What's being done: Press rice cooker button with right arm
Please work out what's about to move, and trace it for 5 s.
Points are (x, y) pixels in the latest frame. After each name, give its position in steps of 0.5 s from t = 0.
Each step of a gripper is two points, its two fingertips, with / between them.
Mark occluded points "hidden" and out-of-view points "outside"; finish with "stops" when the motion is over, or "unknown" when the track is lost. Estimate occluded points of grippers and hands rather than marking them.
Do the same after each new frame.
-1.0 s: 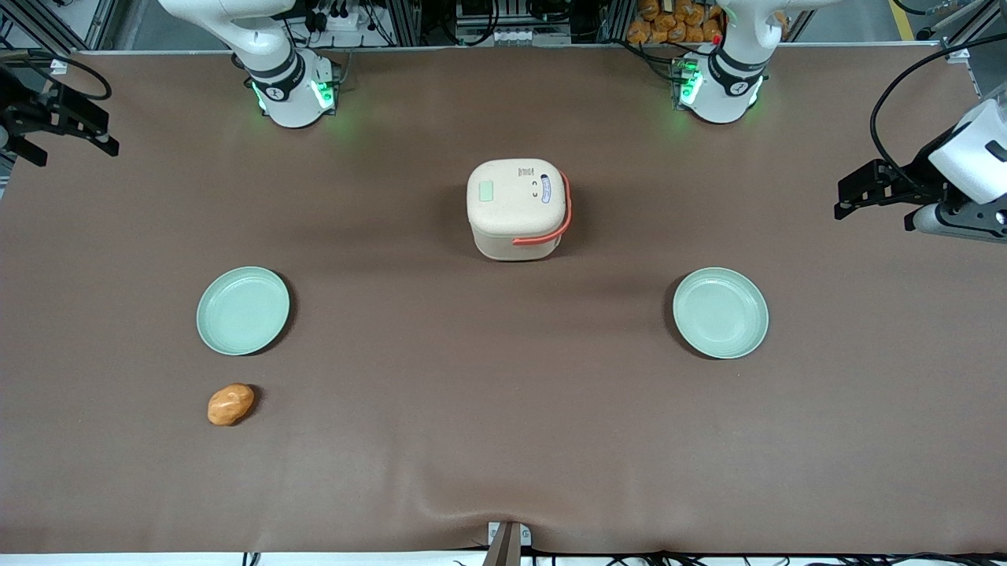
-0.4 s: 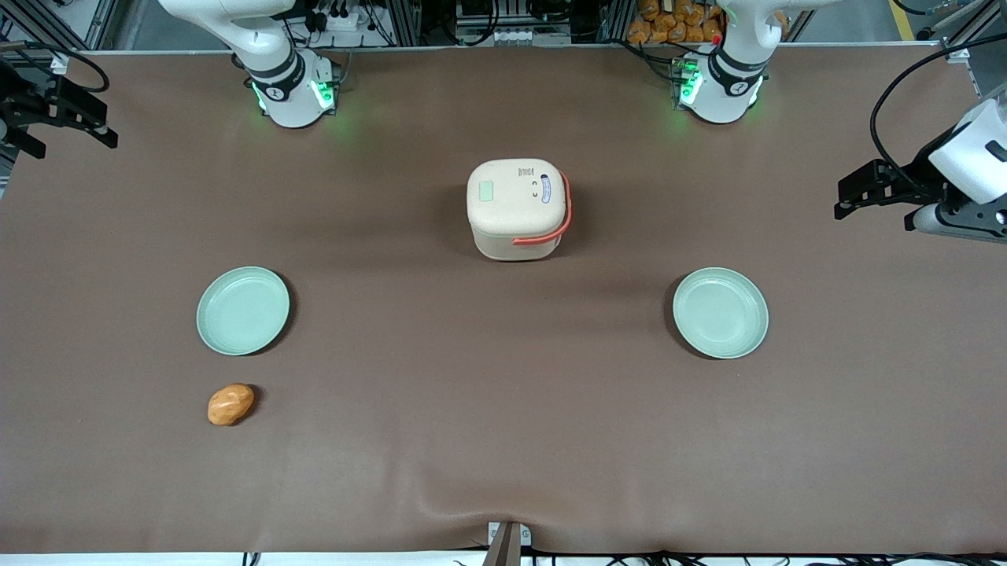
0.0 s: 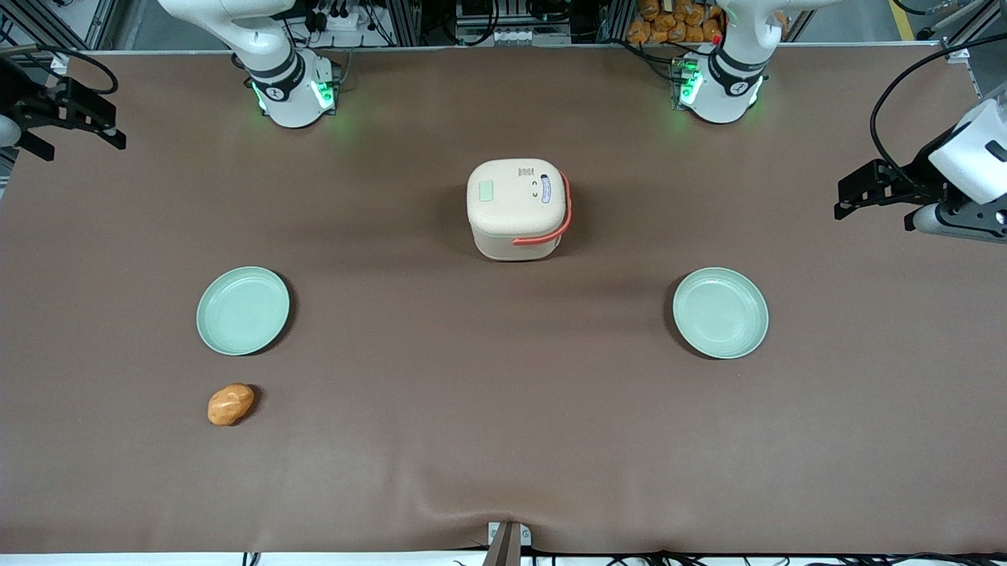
gripper: (57, 155)/(123, 144) (110, 160)/(150, 151) (227, 151)/(228, 151) (317, 158)/(317, 158) (395, 178)/(395, 178) (447, 184)/(447, 184) (466, 182)/(467, 182) (480, 184)/(480, 184) (482, 191)/(482, 191) stops

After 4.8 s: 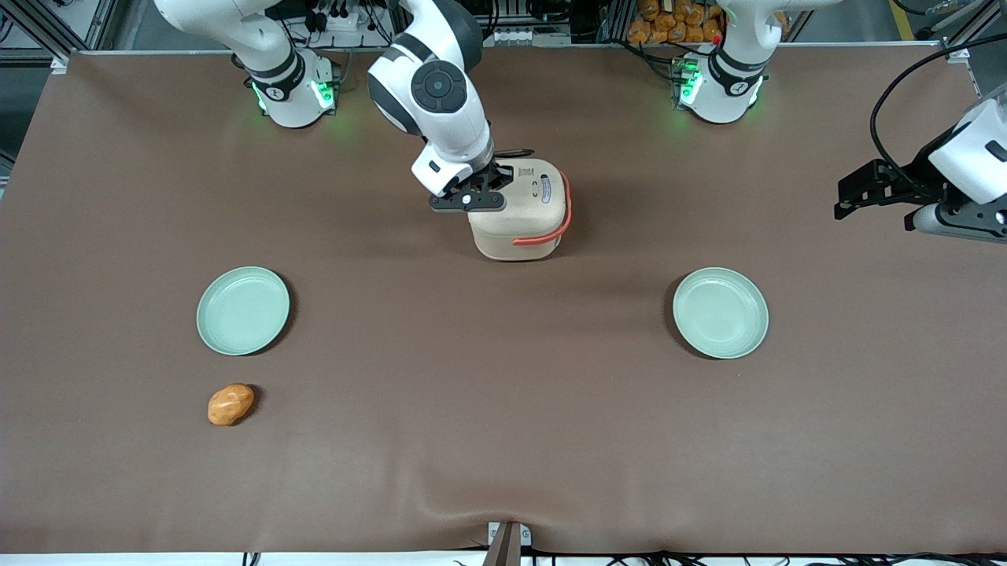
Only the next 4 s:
cream rice cooker lid: (516, 195) (516, 193) (541, 173) (557, 167) stops
gripper: (486, 194)/(486, 194) (487, 195)/(488, 195) (469, 182)/(471, 182) (377, 157)/(417, 161) (231, 162)/(293, 163) (134, 172)/(197, 169) (90, 176)/(154, 174) (76, 186)/(139, 183) (71, 186)/(135, 183)

